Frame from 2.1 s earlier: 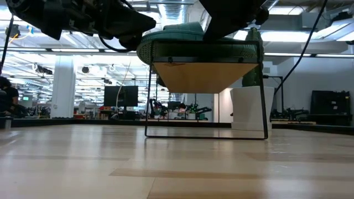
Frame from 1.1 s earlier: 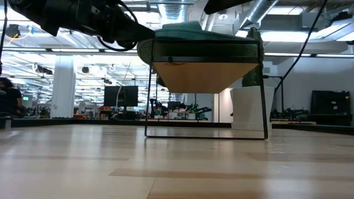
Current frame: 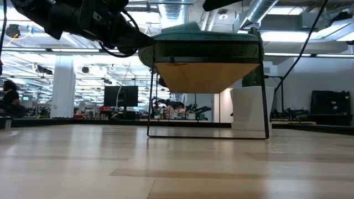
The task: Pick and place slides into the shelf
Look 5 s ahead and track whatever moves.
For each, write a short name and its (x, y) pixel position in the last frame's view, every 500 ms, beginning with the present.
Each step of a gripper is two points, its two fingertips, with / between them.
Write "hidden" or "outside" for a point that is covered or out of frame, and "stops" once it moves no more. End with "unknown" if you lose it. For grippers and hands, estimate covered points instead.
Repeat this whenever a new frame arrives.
robot's left gripper: (155, 46)/(155, 46) (154, 44)/(154, 44) (155, 46)/(155, 46) (153, 53)/(153, 53) (149, 67)/(149, 67) (142, 75)/(142, 75) (127, 12)/(127, 12) (152, 10)/(152, 10) (180, 19)/(180, 19) (186, 34)/(186, 34) (185, 27)/(185, 27)
robot's right gripper: (203, 8)/(203, 8) (211, 31)/(211, 31) (210, 40)/(210, 40) (210, 41)/(210, 41) (209, 30)/(209, 30) outside outside outside stops

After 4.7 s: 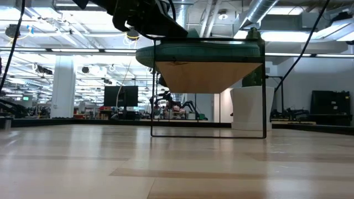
robot's left gripper: (185, 37)/(185, 37) (179, 12)/(179, 12) outside outside (73, 14)/(73, 14) (76, 16)/(76, 16) (77, 18)/(77, 18) (63, 4)/(63, 4) (58, 2)/(58, 2) (63, 19)/(63, 19) (64, 29)/(64, 29)
robot's right gripper: outside outside outside outside (312, 5)/(312, 5) outside outside outside outside outside (346, 28)/(346, 28)

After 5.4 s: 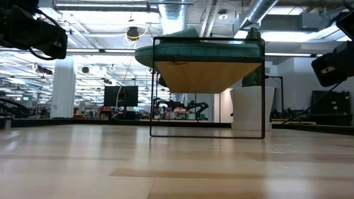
robot's right gripper: (329, 55)/(329, 55) (338, 56)/(338, 56) stops

